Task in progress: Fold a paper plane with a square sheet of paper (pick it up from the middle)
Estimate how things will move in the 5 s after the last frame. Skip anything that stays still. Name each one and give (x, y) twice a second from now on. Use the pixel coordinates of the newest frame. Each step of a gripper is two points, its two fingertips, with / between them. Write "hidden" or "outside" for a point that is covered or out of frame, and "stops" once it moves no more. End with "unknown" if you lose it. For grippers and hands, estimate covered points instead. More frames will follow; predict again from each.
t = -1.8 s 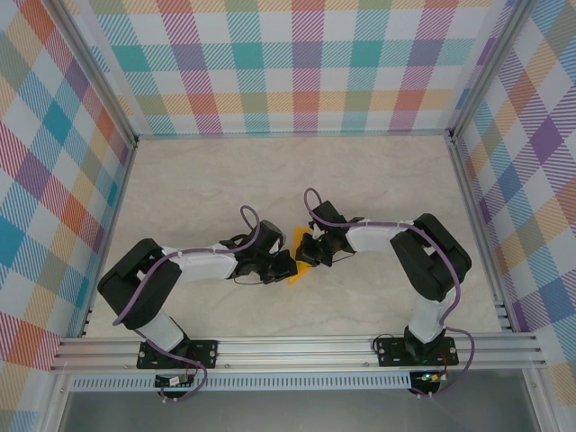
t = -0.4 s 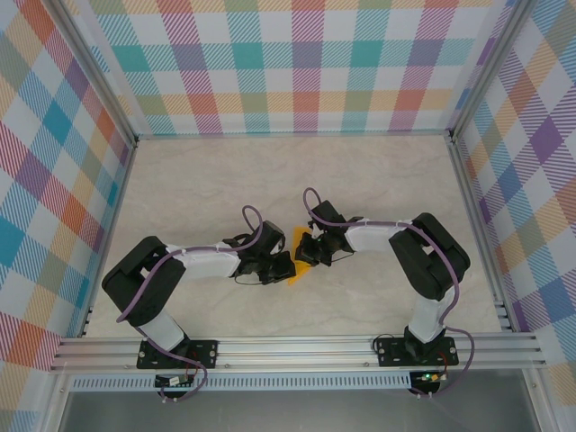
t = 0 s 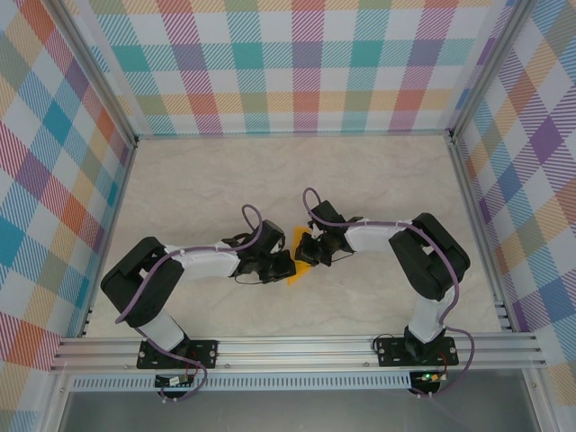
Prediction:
robot's right gripper: (297, 260)/(297, 260) (297, 260)/(297, 260) (296, 258)/(296, 258) (296, 258)/(296, 259) (296, 259)/(296, 259) (296, 259)/(296, 259) (296, 259)/(296, 259) (297, 260)/(297, 260) (297, 259)/(298, 260) (305, 248)/(311, 250) (303, 263)/(306, 265)

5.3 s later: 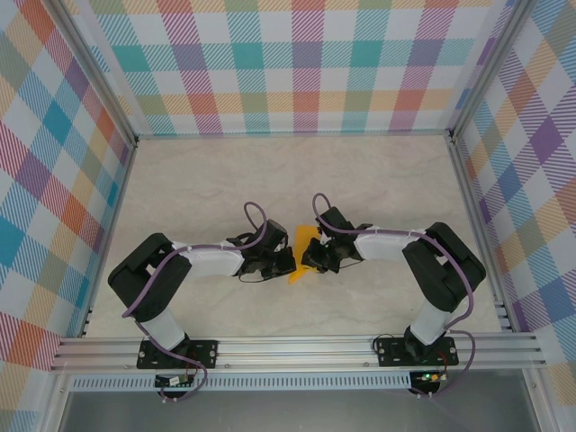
robot's left gripper: (293, 269)/(294, 269) (293, 269)/(293, 269) (293, 269)/(293, 269) (293, 269)/(293, 269) (293, 269)/(293, 269) (293, 269)/(293, 269) (292, 268)/(293, 268) (301, 261)/(303, 260) (301, 270)/(303, 270) stops
robot's right gripper: (303, 265)/(306, 267) (304, 266)/(306, 267) (310, 263)/(310, 264) (316, 257)/(317, 257) (325, 251)/(326, 251) (311, 258)/(311, 258) (309, 261)/(309, 262) stops

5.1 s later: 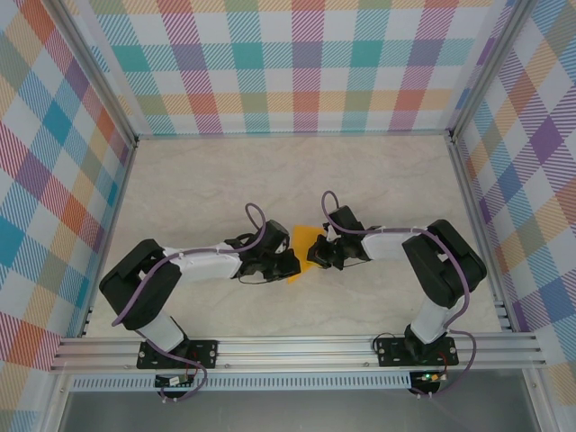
robot's left gripper: (297, 272)/(299, 271) (292, 279)/(294, 278) (288, 282)/(290, 282) (284, 276)/(286, 276) (290, 275)/(290, 275) (289, 277)/(289, 277) (289, 277)/(289, 277) (293, 273)/(294, 273) (291, 278)/(292, 278) stops
robot's right gripper: (307, 261)/(308, 261) (307, 261)/(307, 261) (307, 261)/(307, 261) (306, 261)/(307, 261) (306, 260)/(307, 261) (304, 258)/(305, 258) (297, 271)/(297, 271) (297, 272)/(297, 272) (297, 272)/(297, 272) (305, 264)/(305, 265) (327, 246)/(328, 246)

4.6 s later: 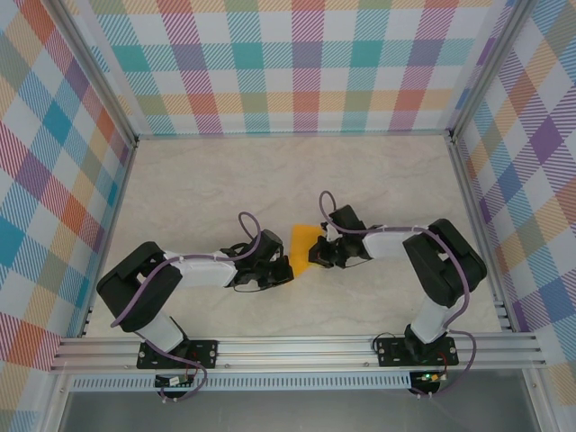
robot's left gripper: (290, 278)/(291, 278) (291, 278)/(291, 278) (291, 278)/(291, 278) (291, 278)/(291, 278) (290, 278)/(290, 278) (290, 278)/(290, 278) (292, 259)/(297, 259) (289, 260)/(291, 259) stops
robot's right gripper: (309, 261)/(310, 261) (327, 243)/(328, 243) (302, 271)/(302, 271) (295, 271)/(295, 271) (300, 268)/(300, 268) (324, 248)/(324, 248) (327, 241)/(340, 248) (316, 250)/(331, 262) (307, 254)/(317, 262) (305, 253)/(310, 257) (304, 255)/(306, 257)

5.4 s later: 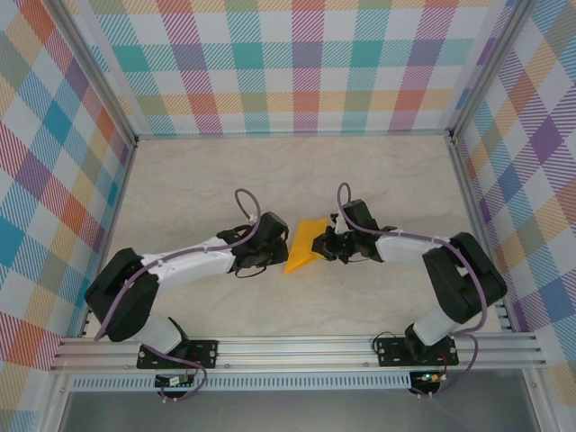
orange folded paper: (308, 242) (317, 244) (314, 251) stops
robot's left gripper: (277, 253)/(283, 252) (258, 242)/(276, 240) (265, 251)/(282, 255) (282, 256)/(295, 266) (296, 263)/(303, 271) (302, 260)/(304, 263) (303, 263)/(304, 263) stops
robot's right gripper: (311, 250)/(311, 250) (313, 242)/(313, 242) (309, 247)/(310, 247) (310, 251)/(310, 251) (312, 253)/(312, 253) (308, 251)/(312, 256) (314, 239)/(328, 252) (310, 246)/(323, 254) (310, 251)/(321, 258) stops

